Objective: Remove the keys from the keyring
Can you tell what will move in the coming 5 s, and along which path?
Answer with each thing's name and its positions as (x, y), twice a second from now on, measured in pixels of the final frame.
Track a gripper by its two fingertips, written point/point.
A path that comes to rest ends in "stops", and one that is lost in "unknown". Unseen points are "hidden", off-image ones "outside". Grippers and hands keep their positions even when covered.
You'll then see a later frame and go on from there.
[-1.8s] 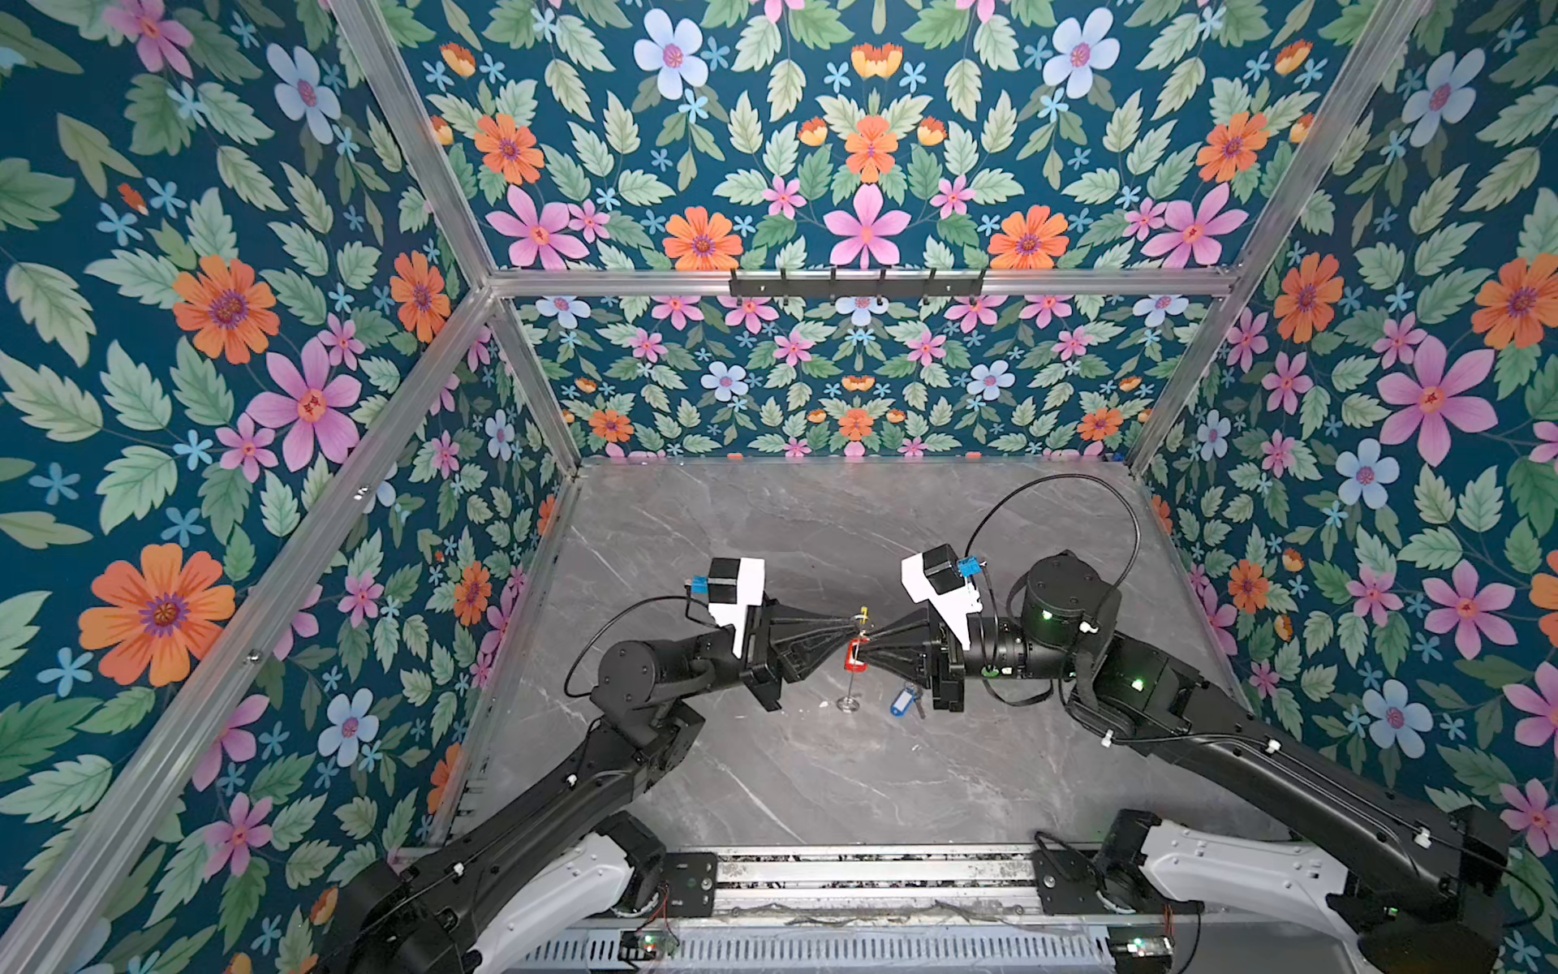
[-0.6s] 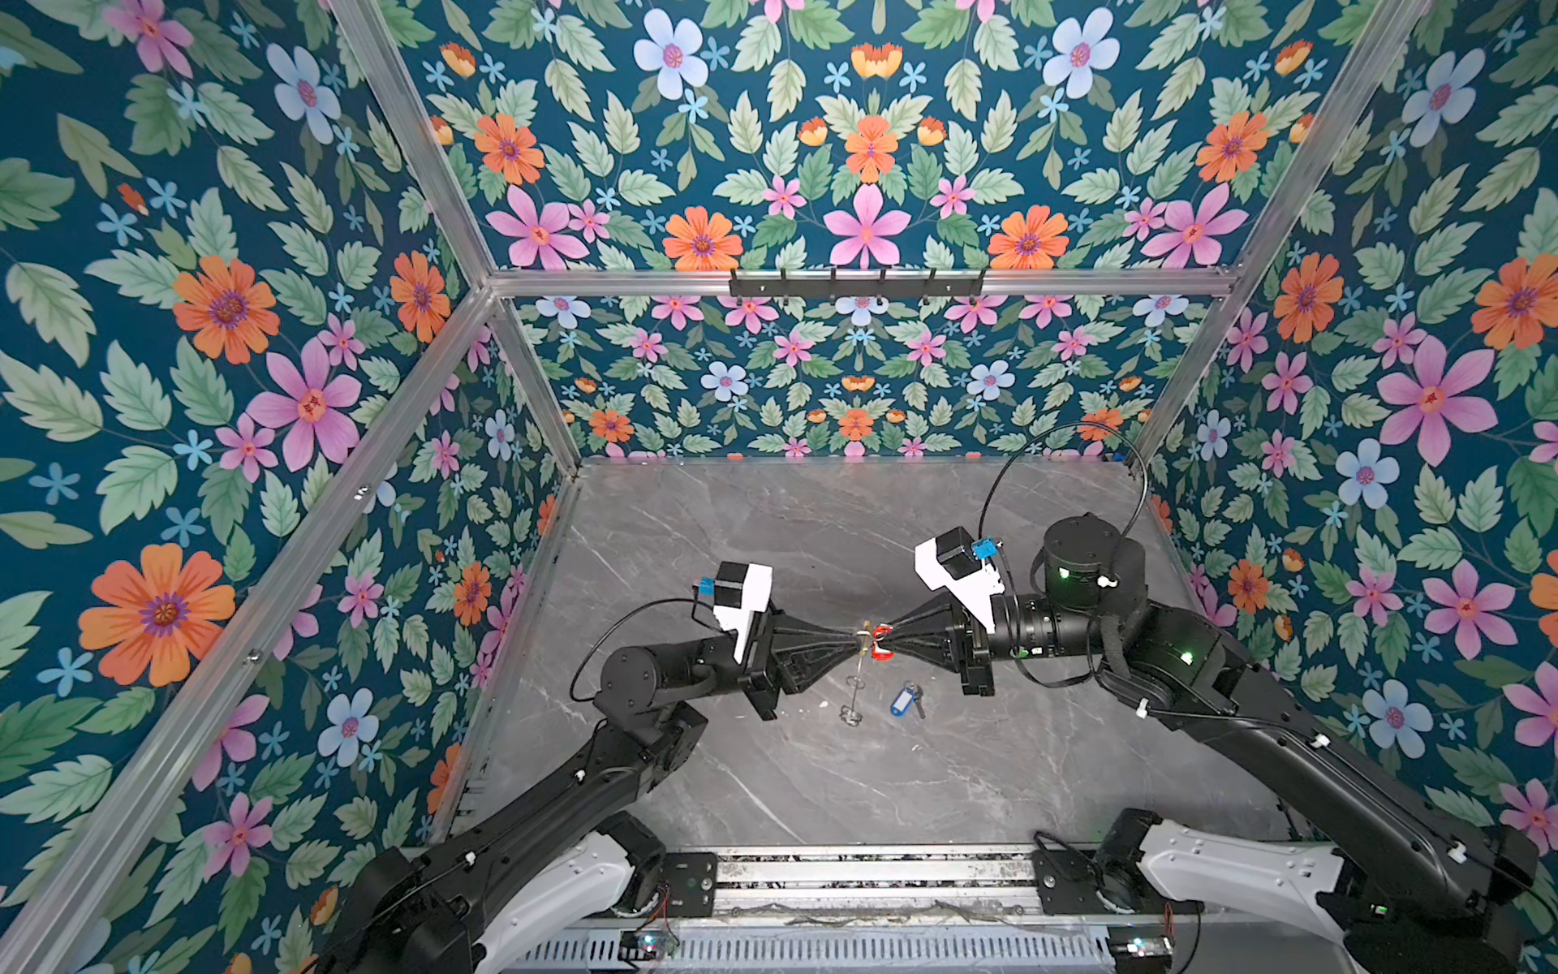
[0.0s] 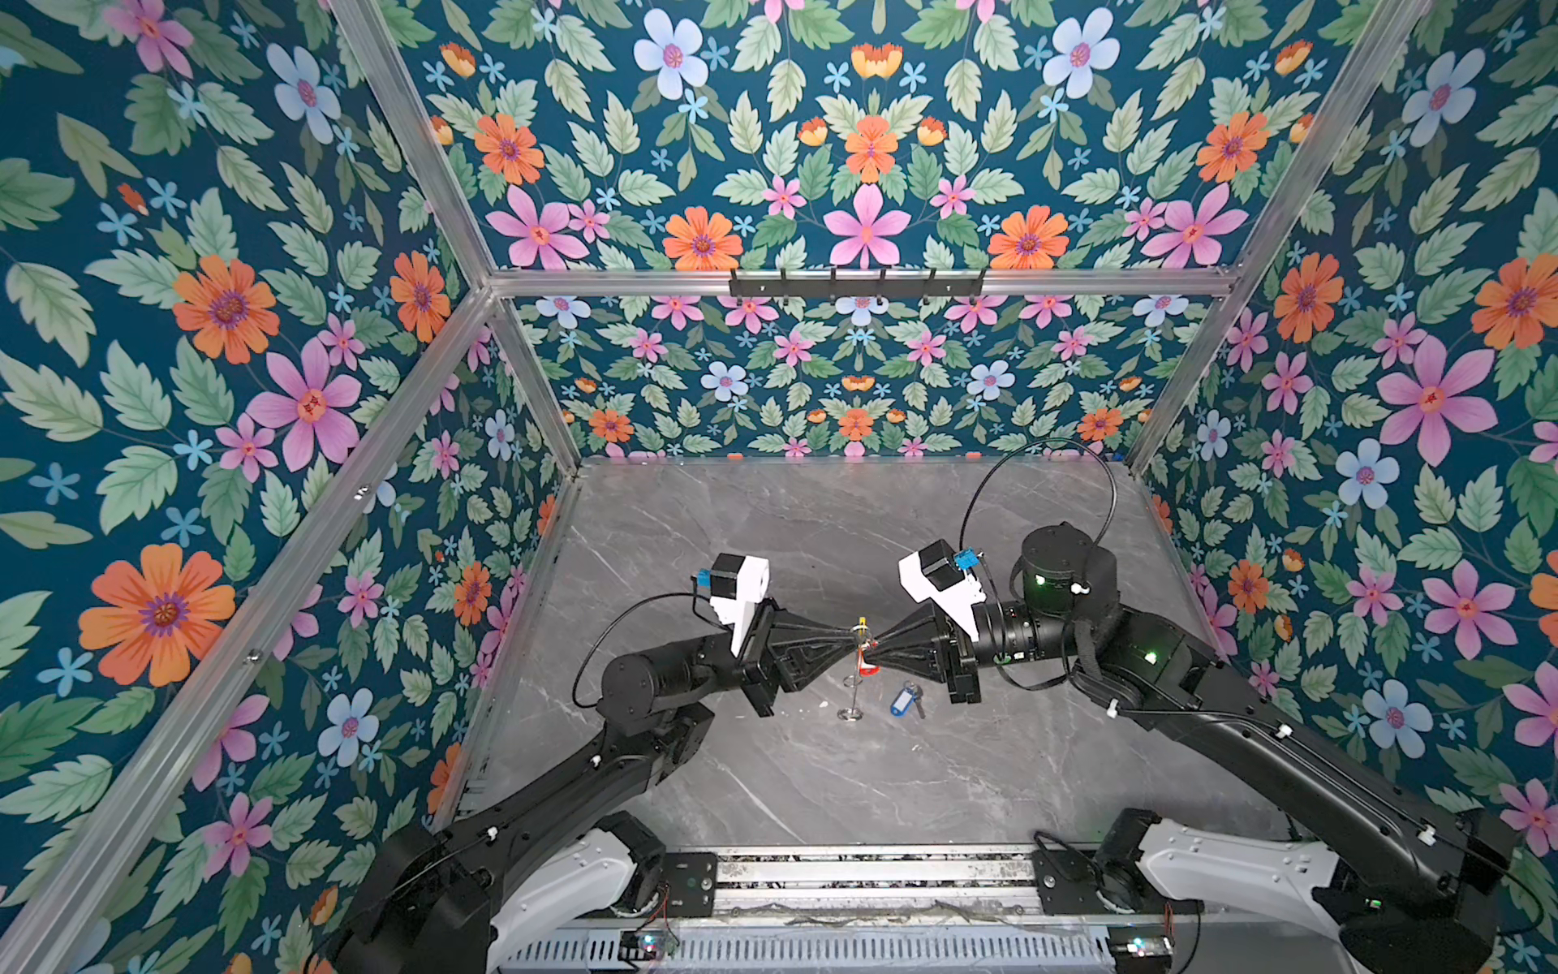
robot's left gripper: (855, 639)/(855, 639) (857, 639)/(857, 639) (861, 644)/(861, 644) (858, 643)/(858, 643) (851, 644)/(851, 644) (843, 634)/(843, 634) (842, 634)/(842, 634) (838, 630)/(838, 630) (839, 628)/(839, 628) (833, 607)/(837, 633) (872, 612)/(876, 632)
robot's right gripper: (866, 652)/(866, 650) (874, 646)/(874, 644) (877, 639)/(877, 637) (858, 655)/(858, 653) (856, 665)/(856, 663) (874, 685)/(877, 652) (863, 627)/(870, 597) (853, 628)/(855, 611) (852, 627)/(852, 625) (878, 637)/(878, 636) (891, 650)/(891, 649)

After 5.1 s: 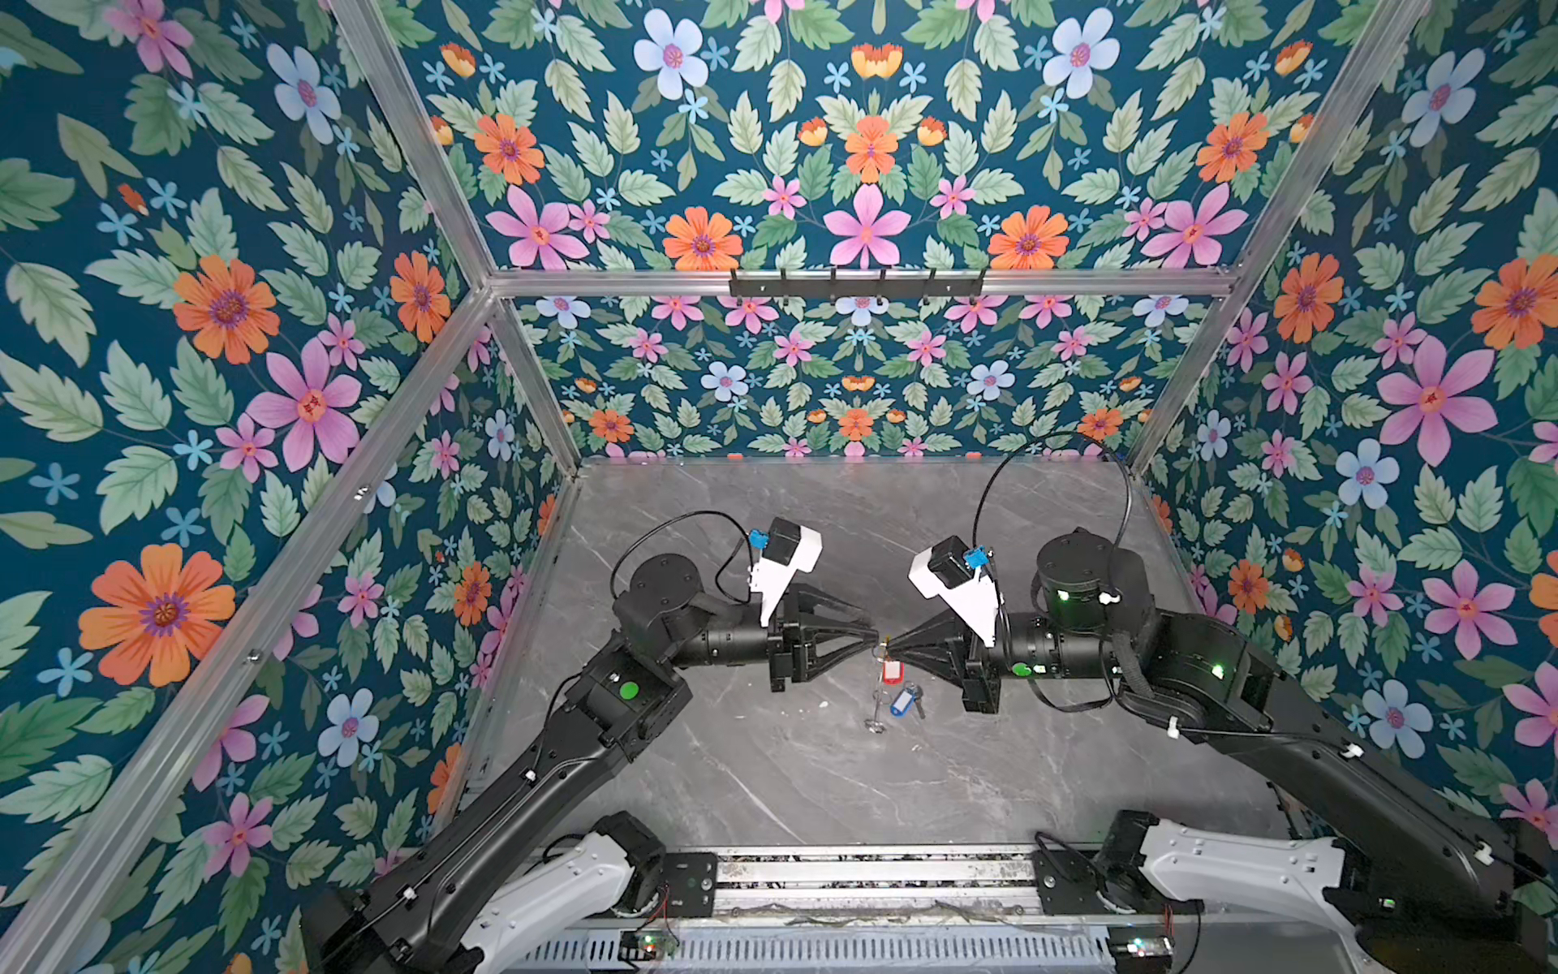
large metal keyring: (879, 682) (877, 677) (874, 674) (871, 680) (867, 686) (869, 694) (869, 689) (837, 679) (829, 671) (849, 672) (864, 668)
key with red tag: (891, 667) (891, 660) (889, 657) (883, 661) (877, 664) (879, 672) (872, 677) (864, 677) (850, 667) (853, 659) (862, 648)
key with yellow tag: (881, 648) (881, 648) (879, 648) (874, 648) (870, 648) (867, 650) (864, 643) (852, 636) (838, 625) (847, 625) (857, 620)
robot's left gripper: (875, 620)/(878, 637) (879, 634)/(881, 647) (882, 638)/(883, 645) (876, 641)/(876, 641) (871, 647)/(871, 647) (871, 661)/(871, 661) (869, 655)/(869, 655) (862, 645)/(862, 645) (858, 643)/(858, 643) (852, 637)/(852, 637) (849, 630)/(849, 631)
robot's right gripper: (890, 650)/(890, 649) (892, 645)/(892, 644) (889, 637)/(889, 636) (883, 635)/(884, 633) (887, 668)/(899, 628) (883, 679)/(884, 641) (876, 672)/(876, 670) (864, 674)/(864, 673) (845, 671)/(845, 670) (883, 674)/(887, 644) (869, 623)/(878, 594)

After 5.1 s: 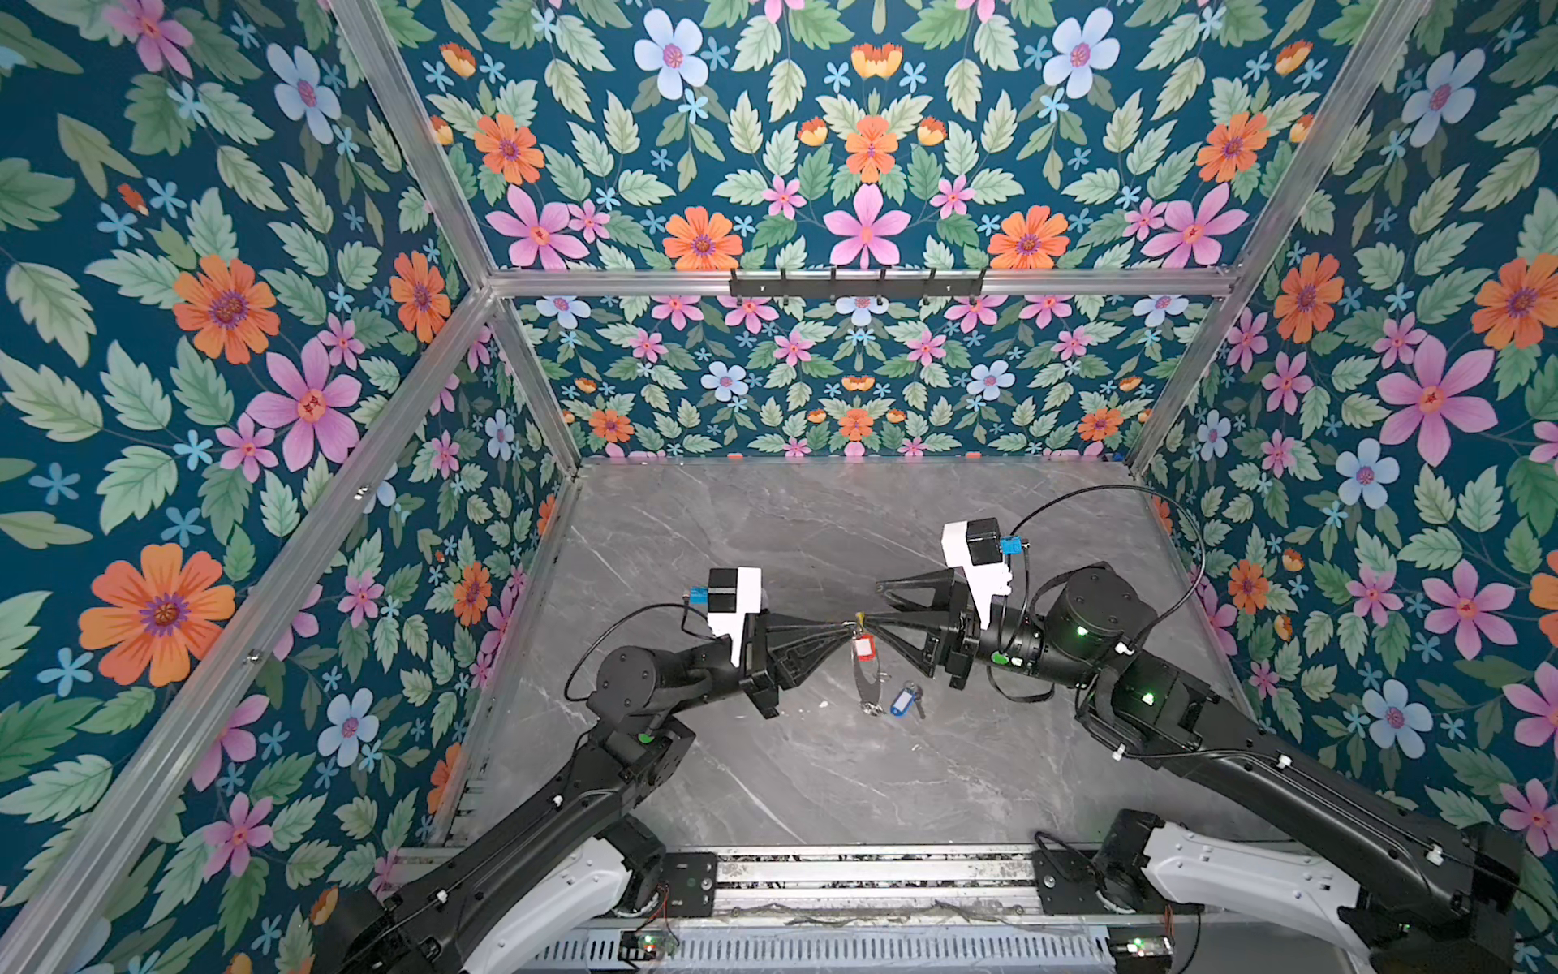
key with red tag: (864, 645) (861, 645) (858, 645) (857, 643) (855, 643) (856, 644) (857, 644) (872, 651) (889, 665) stops
key with yellow tag: (859, 618) (858, 617) (857, 616) (855, 616) (851, 616) (851, 616) (850, 616) (865, 622) (879, 645) stops
robot's left gripper: (849, 630)/(849, 630) (848, 631)/(848, 631) (848, 628)/(848, 628) (849, 626)/(849, 626) (848, 626)/(848, 626) (849, 625)/(849, 625) (848, 625)/(848, 625) (845, 616)/(848, 631) (868, 617)/(871, 632) (879, 643)/(880, 651) (880, 654)/(880, 654)
robot's right gripper: (866, 618)/(874, 590) (860, 618)/(866, 598) (864, 628)/(869, 608) (860, 647)/(866, 617) (870, 636)/(876, 612) (860, 633)/(862, 619) (857, 622)/(857, 621) (871, 627)/(871, 626) (888, 647)/(888, 646) stops

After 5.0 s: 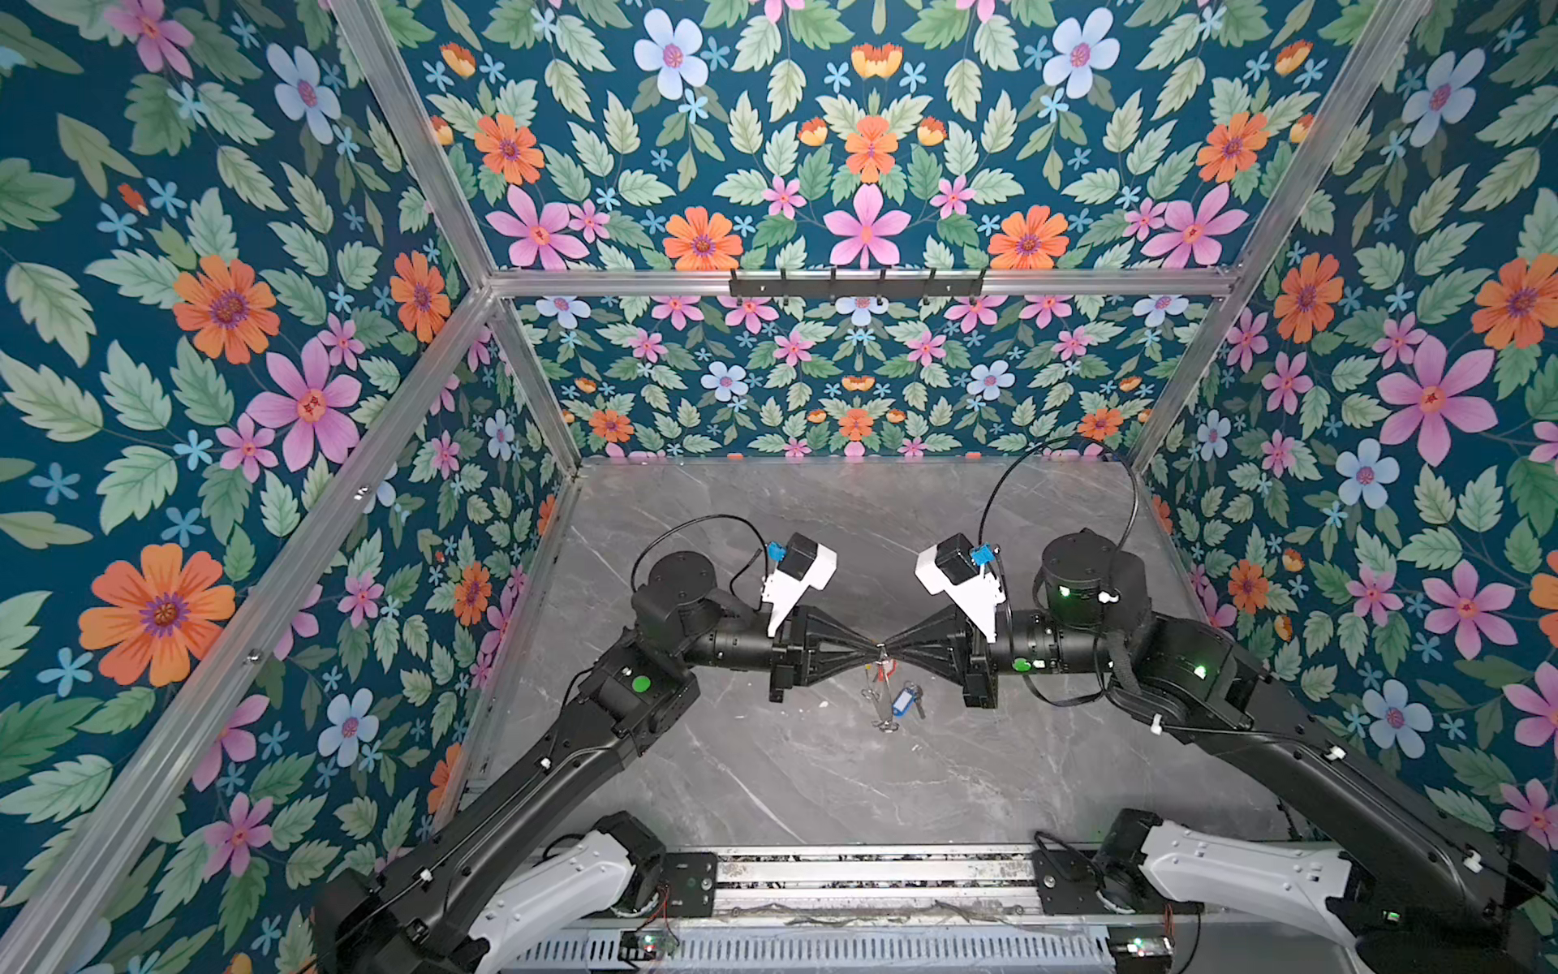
large metal keyring: (881, 687) (876, 687) (872, 699) (869, 696) (872, 709) (874, 709) (872, 699) (854, 687) stops
key with red tag: (886, 667) (884, 667) (886, 679) (879, 679) (884, 692) (884, 692) (879, 699) (869, 687) (863, 678) (866, 661) (863, 661)
key with yellow tag: (879, 653) (879, 653) (879, 660) (874, 648) (867, 655) (872, 657) (893, 655) (872, 644) (861, 635) stops
robot's right gripper: (887, 648)/(887, 647) (890, 662)/(902, 629) (885, 699)/(891, 658) (876, 693)/(880, 660) (896, 702)/(896, 662) (883, 701)/(881, 683) (879, 700)/(879, 698) (871, 687)/(870, 686) (865, 680)/(865, 679) (896, 679)/(901, 647) (872, 646)/(876, 623)

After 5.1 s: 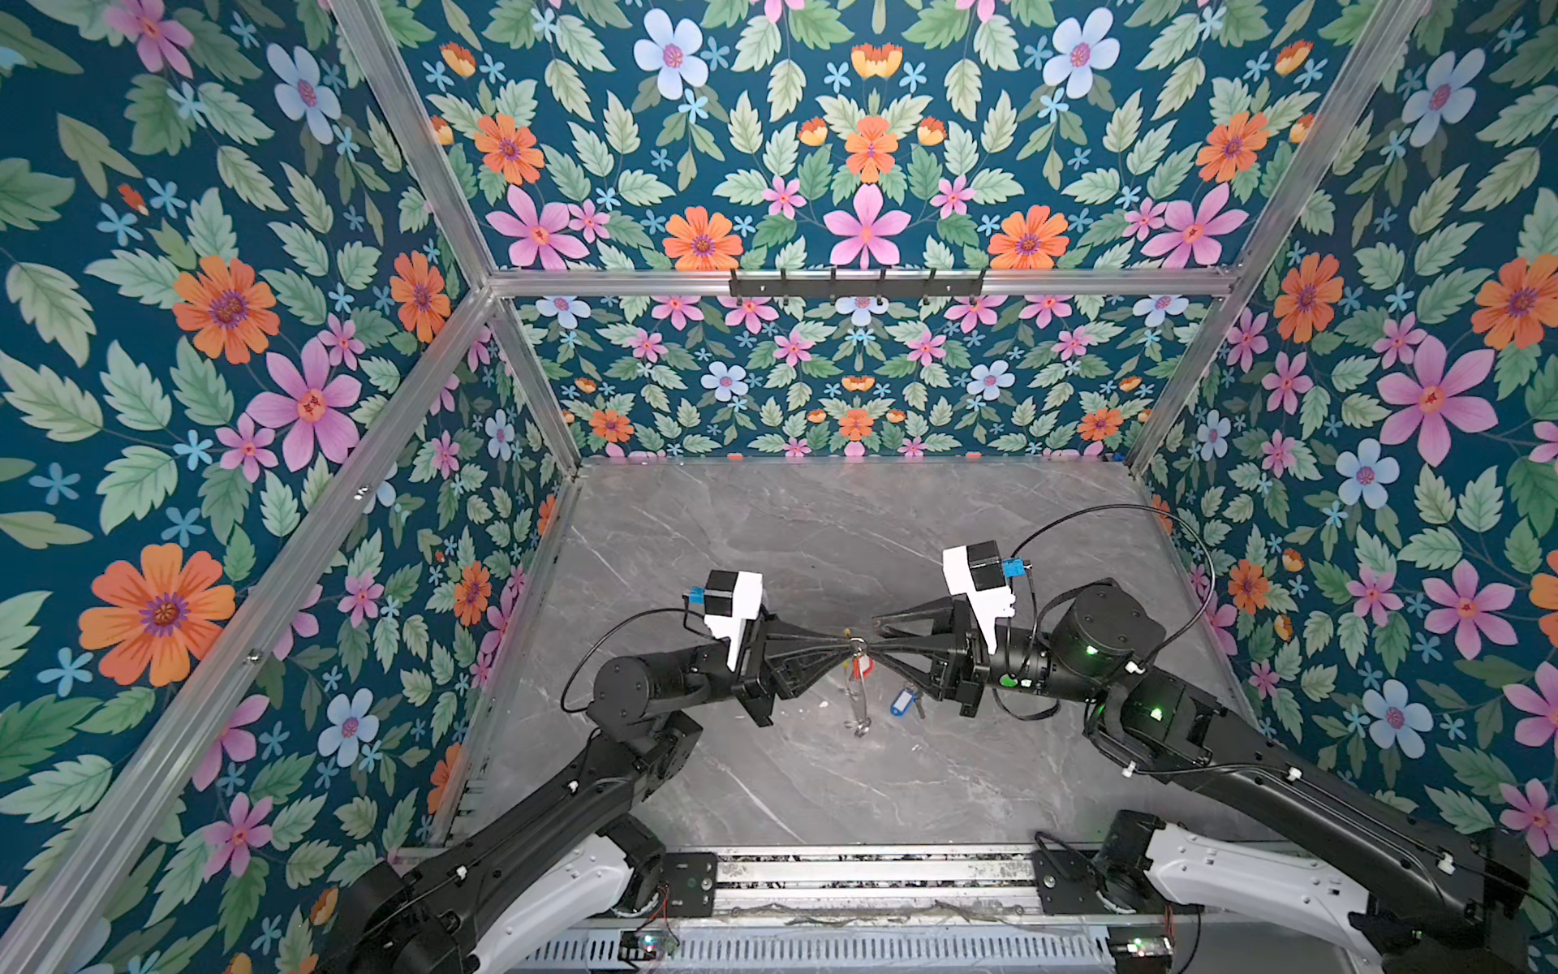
large metal keyring: (854, 684) (854, 682) (860, 680) (883, 681) (893, 685) (891, 688) (886, 687) (882, 685) (881, 694) (879, 701) (872, 711)
key with red tag: (862, 662) (860, 662) (859, 660) (885, 664) (899, 667) (898, 667) (895, 667) (894, 667) (891, 677) (889, 687) (886, 694)
key with yellow tag: (850, 633) (848, 633) (851, 631) (877, 637) (888, 647) (889, 653) stops
robot's left gripper: (851, 645)/(851, 645) (848, 644)/(848, 644) (850, 640)/(850, 641) (858, 615)/(860, 637) (881, 621)/(884, 636) (887, 646)/(887, 653) (889, 652)/(889, 656) (886, 650)/(886, 650) (878, 653)/(878, 653) (879, 667)/(879, 668) (879, 674)/(879, 674)
robot's right gripper: (869, 646)/(871, 625) (862, 646)/(863, 636) (862, 642)/(862, 640) (889, 645)/(889, 644) (901, 654)/(901, 654) (901, 650)/(901, 649) (897, 647)/(898, 646) (899, 654)/(902, 647) (900, 673)/(911, 643) (891, 705)/(898, 661) (883, 713)/(884, 677)

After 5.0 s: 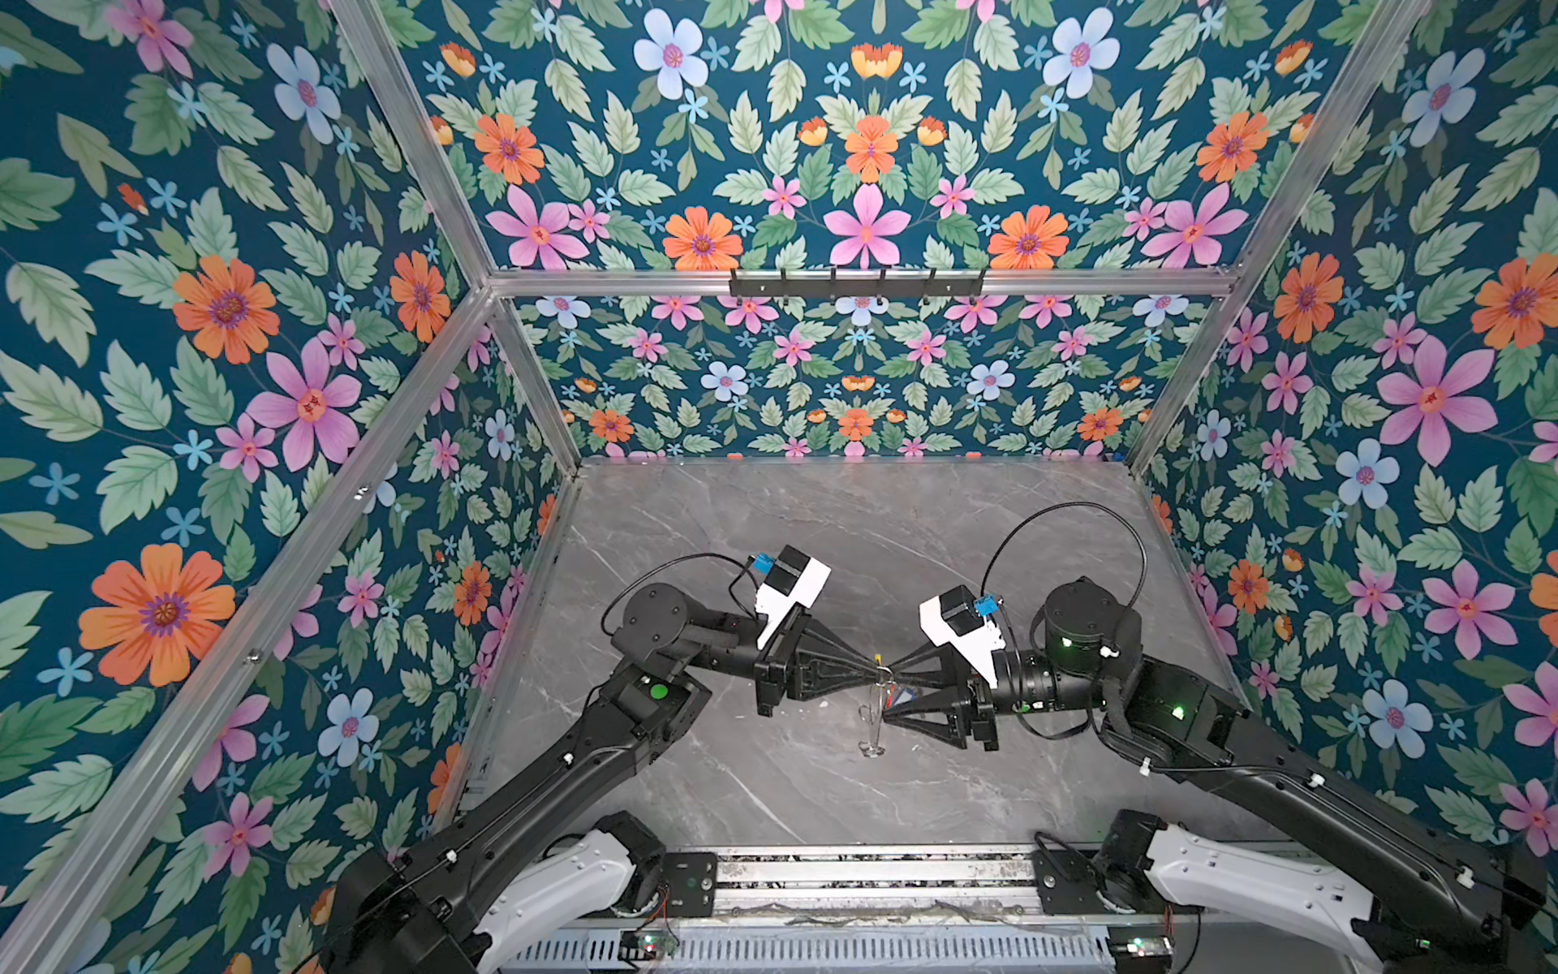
robot's left gripper: (879, 674)/(879, 674) (879, 664)/(879, 664) (878, 658)/(878, 658) (877, 655)/(877, 655) (875, 652)/(875, 652) (874, 652)/(874, 652) (872, 648)/(872, 648) (870, 645)/(870, 645) (869, 642)/(869, 642) (872, 627)/(873, 643) (879, 642)/(881, 659)
robot's right gripper: (883, 713)/(884, 677) (890, 708)/(889, 689) (902, 677)/(904, 655) (892, 669)/(892, 659) (889, 668)/(889, 667) (881, 671)/(882, 670) (902, 672)/(906, 647) (881, 653)/(886, 631) (873, 651)/(873, 650) (890, 661)/(890, 660) (899, 672)/(899, 671)

